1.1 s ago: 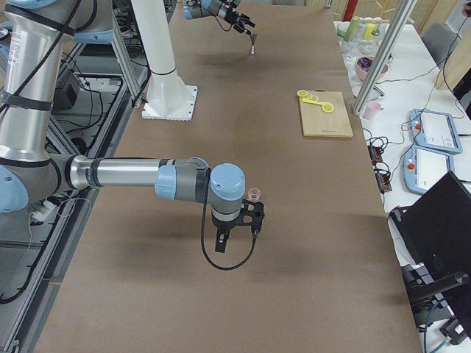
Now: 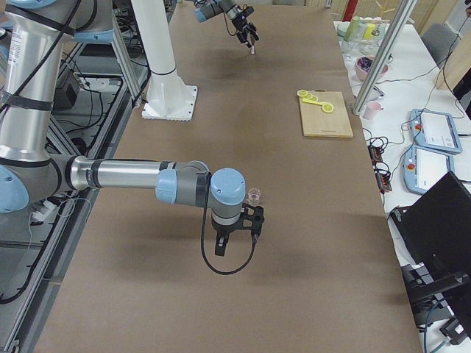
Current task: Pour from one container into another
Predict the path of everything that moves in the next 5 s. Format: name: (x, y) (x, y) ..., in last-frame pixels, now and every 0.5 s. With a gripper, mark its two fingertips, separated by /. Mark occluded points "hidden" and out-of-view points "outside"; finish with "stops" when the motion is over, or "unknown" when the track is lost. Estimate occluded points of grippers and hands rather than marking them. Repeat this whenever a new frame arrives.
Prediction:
robot's left gripper: (258, 43)/(251, 50) (268, 41)/(260, 47) (279, 29)/(272, 35) (291, 13)/(285, 20) (290, 4)/(284, 10) outside/(276, 3) outside/(261, 2) outside/(250, 1) stops

